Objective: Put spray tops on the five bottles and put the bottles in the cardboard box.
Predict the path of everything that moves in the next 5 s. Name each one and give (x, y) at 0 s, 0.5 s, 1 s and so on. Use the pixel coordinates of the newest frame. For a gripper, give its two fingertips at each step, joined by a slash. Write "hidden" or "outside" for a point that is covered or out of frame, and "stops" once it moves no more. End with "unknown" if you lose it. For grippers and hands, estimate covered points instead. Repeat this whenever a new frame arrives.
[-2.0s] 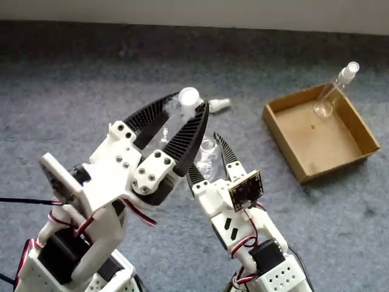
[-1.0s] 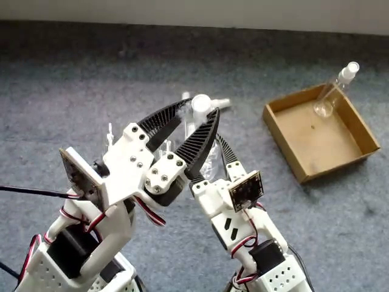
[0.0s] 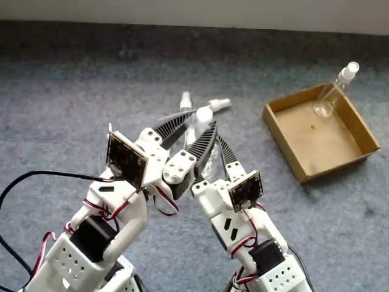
white spray top: (204, 122) (205, 126) (206, 130) (207, 134) (208, 136) (209, 138) (210, 140) (211, 144) (210, 144) (212, 143) (215, 145)
clear plastic bottle: (207, 160) (207, 162) (208, 165) (208, 167) (209, 166) (210, 166) (210, 166) stops
left gripper: (197, 110)/(216, 120) (198, 115)/(217, 124) (200, 120)/(218, 128) (201, 124)/(218, 131) (202, 126)/(219, 133) (203, 127)/(221, 135) (205, 130)/(222, 138) (206, 134)/(222, 142) (202, 134)/(224, 144) (193, 132)/(218, 145) (162, 136)/(184, 143)
right gripper: (185, 145)/(215, 133) (187, 148)/(216, 137) (189, 150)/(217, 141) (190, 153)/(218, 144) (191, 152)/(220, 144) (192, 151)/(222, 143) (192, 151)/(223, 143) (192, 151)/(223, 144) (192, 152)/(223, 144) (193, 152)/(223, 143) (196, 150)/(225, 141)

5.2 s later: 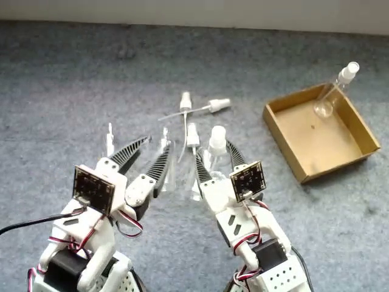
white spray top: (216, 145) (216, 145) (272, 128) (291, 111) (305, 93) (309, 79) (306, 74) (305, 77) (309, 79) stops
clear plastic bottle: (214, 164) (214, 164) (268, 152) (282, 134) (293, 116) (297, 100) (295, 95) (294, 97) (298, 99) stops
left gripper: (150, 137)/(170, 143) (106, 145)/(117, 147) (111, 176)/(122, 175) (113, 180)/(123, 179) (114, 183)/(124, 182) stops
right gripper: (197, 150)/(226, 140) (197, 150)/(226, 140) (250, 130)/(284, 127) (267, 115)/(299, 116) (282, 101)/(310, 104) (288, 86)/(312, 91) (285, 80)/(309, 84) (285, 82)/(309, 86) (290, 84)/(313, 88) (292, 81)/(314, 87) (292, 81)/(314, 86)

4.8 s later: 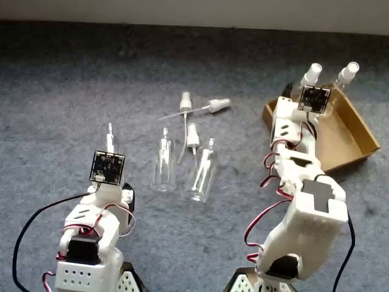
white spray top: (309, 80) (313, 76) (308, 74) (304, 73) (300, 76) (295, 82) (293, 85) (288, 86) (286, 87) stops
clear plastic bottle: (298, 99) (301, 96) (297, 95) (293, 95) (292, 99) (294, 107) (295, 111) (292, 112) (292, 113) (292, 114) hidden
right gripper: (291, 83)/(313, 88) (294, 79)/(317, 85) (288, 79)/(311, 84) (284, 79)/(307, 84) (281, 80)/(306, 85) (280, 82)/(308, 87) (279, 86)/(311, 91) (278, 92)/(308, 96) (280, 96)/(310, 100) (282, 103)/(312, 107) (281, 112)/(311, 114)

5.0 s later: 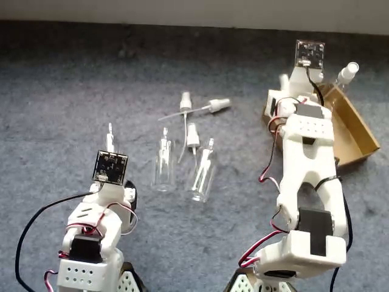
white spray top: (287, 90) (287, 90) hidden hidden hidden hidden (285, 83) (288, 79) (294, 53) (299, 31) (327, 4)
clear plastic bottle: hidden hidden hidden hidden hidden hidden hidden hidden hidden (301, 62) (325, 41)
right gripper: (281, 112)/(311, 114) (280, 116)/(309, 116) (280, 120)/(309, 116) (280, 117)/(308, 113) (281, 114)/(307, 111) (281, 113)/(305, 109) (281, 107)/(302, 105) (284, 101)/(305, 99) (288, 81)/(310, 79) (291, 64)/(314, 62) (310, 33)/(342, 33)

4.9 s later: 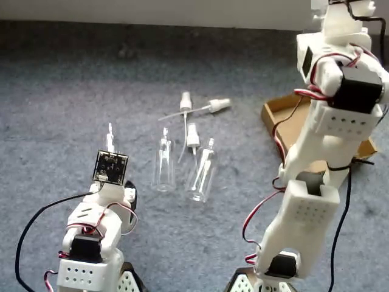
white spray top: (320, 4) (359, 5) (368, 12) (359, 20) (354, 28) (358, 45) (335, 69) (320, 62) (305, 54) (300, 69) (321, 71)
clear plastic bottle: (318, 41) (352, 40) (362, 47) (351, 60) (344, 74) (346, 91) (326, 107) (311, 95) (296, 83) (292, 96) (306, 93)
right gripper: (305, 38)/(334, 38) (332, 13)/(373, 16) (340, 23)/(385, 27) (329, 41)/(374, 46) (322, 59)/(368, 64) (323, 75)/(375, 81) (307, 95)/(350, 102) (296, 86)/(330, 91) (285, 77)/(311, 80) (281, 86)/(307, 90) (297, 82)/(323, 92)

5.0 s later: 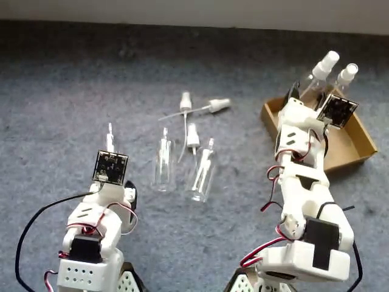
white spray top: (321, 71) (317, 76) (319, 74) (318, 73) (312, 84) (309, 90) (309, 91) (309, 88) (309, 85) (309, 82) (304, 82)
clear plastic bottle: (306, 93) (303, 97) (305, 96) (305, 96) (301, 105) (299, 111) (299, 112) (299, 109) (300, 106) (300, 103) (295, 103)
right gripper: (297, 82)/(323, 92) (295, 84)/(320, 95) (297, 82)/(323, 92) (297, 83)/(324, 92) (292, 93)/(318, 100) (290, 96)/(316, 105) (290, 97)/(316, 105) (290, 94)/(316, 103) (291, 92)/(317, 100) (291, 89)/(317, 97) (286, 91)/(311, 99)

